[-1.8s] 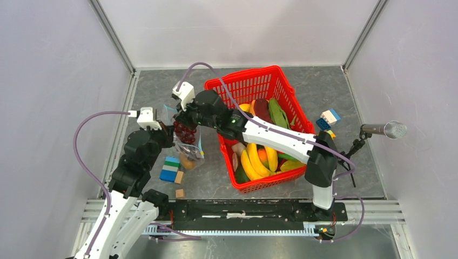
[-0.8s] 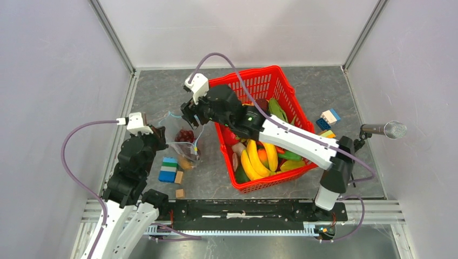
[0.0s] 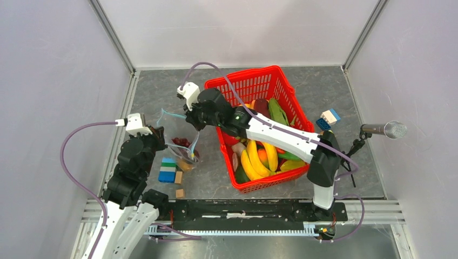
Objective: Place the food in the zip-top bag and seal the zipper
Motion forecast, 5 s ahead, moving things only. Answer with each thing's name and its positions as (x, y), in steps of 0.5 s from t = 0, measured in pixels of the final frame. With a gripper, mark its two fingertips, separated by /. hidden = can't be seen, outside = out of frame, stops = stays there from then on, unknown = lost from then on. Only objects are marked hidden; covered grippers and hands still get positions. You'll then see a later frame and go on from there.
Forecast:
small yellow bananas: (269, 153) (269, 153) (269, 153) (269, 153) (269, 153) (270, 154) (264, 145) (253, 128) (235, 120) (216, 121) (199, 121)
robot's right gripper: (186, 119)/(186, 119) (178, 116)/(178, 116) (187, 125)/(192, 118) (223, 108)/(237, 98) (251, 136)/(264, 125) (255, 144)/(265, 133) (263, 143)/(268, 138) (269, 119)/(276, 115) (232, 115)/(238, 111) (217, 114)/(223, 108) (208, 107)/(215, 101)

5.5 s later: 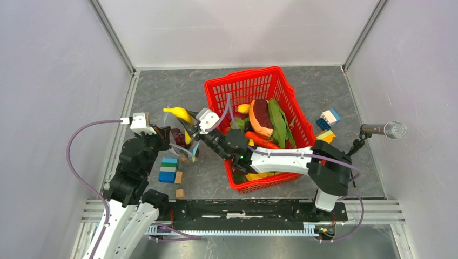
small yellow bananas: (184, 122) (186, 126) (185, 130) (180, 132) (182, 134) stops
carrot with green leaves: (257, 137) (257, 137) (257, 137) (257, 137) hidden hidden (255, 138) (255, 138) (253, 132) (241, 127) (220, 123)
robot's right gripper: (178, 116)/(184, 111) (182, 124)/(187, 118) (179, 122)/(184, 116) (166, 123)/(173, 113) (177, 127)/(189, 110) (228, 117)/(240, 107) (247, 143)/(256, 131) (263, 147)/(271, 139) (267, 144)/(269, 142) (264, 130)/(267, 128) (248, 128)/(251, 125)

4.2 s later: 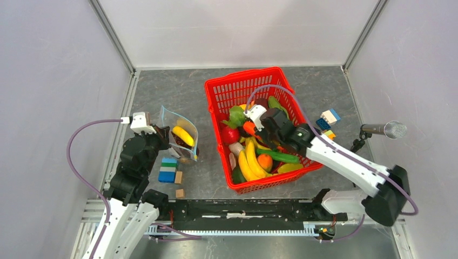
small yellow bananas: (183, 135) (183, 135) (183, 135) (183, 135) hidden hidden hidden (192, 140) (193, 141) hidden hidden
carrot with green leaves: (251, 129) (230, 125) (210, 121) (192, 118) (189, 127) (186, 135) (188, 134) (189, 132) (187, 138) stops
robot's left gripper: (168, 126)/(168, 126) (168, 126)/(168, 126) (169, 126)/(169, 126) (169, 126)/(169, 126) (169, 126)/(169, 126) (169, 126)/(169, 126) (181, 126)/(181, 126) (183, 126)/(183, 126) (177, 126)/(177, 126) stops
robot's right gripper: (267, 139)/(268, 137) (260, 132)/(263, 129) (238, 132)/(241, 128) (209, 133)/(212, 130) (195, 141)/(199, 137) (201, 145)/(205, 142) (197, 142)/(200, 139) (189, 136)/(193, 133) (185, 134)/(192, 128) (189, 150)/(189, 150) (195, 161)/(195, 161)

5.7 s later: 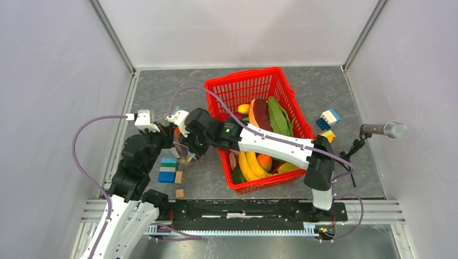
orange-green mango: (264, 162) (264, 162) (264, 162) (264, 162) (264, 162) (264, 162) (264, 162) (264, 162) (261, 155) (256, 145) (253, 132)
green cucumber: hidden hidden (278, 155) (278, 155) (278, 155) (278, 155) (278, 155) (276, 153) (274, 152) (272, 152) (264, 150)
robot's right gripper: (191, 149)/(191, 149) (194, 141)/(194, 141) (197, 135)/(197, 134) (234, 122)/(249, 113) (251, 146)/(264, 135) (256, 152)/(267, 143) (260, 162)/(271, 152) (260, 166)/(270, 158) (259, 167)/(268, 160) (257, 154)/(267, 146) (254, 138)/(264, 130)

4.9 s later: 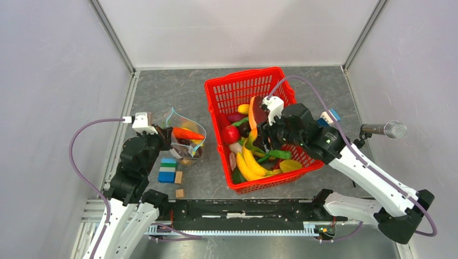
orange-green mango: (253, 138) (247, 125) (228, 123) (196, 128) (186, 126) (181, 130) (181, 133) (182, 135) (178, 133) (174, 130) (172, 130)
robot's right gripper: (254, 143)/(264, 135) (253, 130)/(263, 123) (226, 131)/(235, 123) (196, 132)/(205, 122) (185, 129)/(194, 120) (175, 134)/(185, 122) (180, 132)/(185, 126) (192, 138)/(193, 137) (181, 134)/(181, 134) (180, 135)/(181, 134) (170, 132)/(173, 130)

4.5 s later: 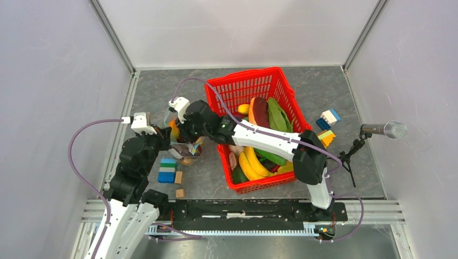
robot's right gripper: (180, 135)/(181, 134) (170, 132)/(173, 130) (173, 125)/(177, 120) (185, 131)/(192, 122) (199, 135)/(209, 123) (201, 146)/(209, 132) (204, 156)/(210, 141) (196, 168)/(202, 151) (195, 209)/(195, 189) (215, 223)/(211, 204) (236, 225)/(231, 205)

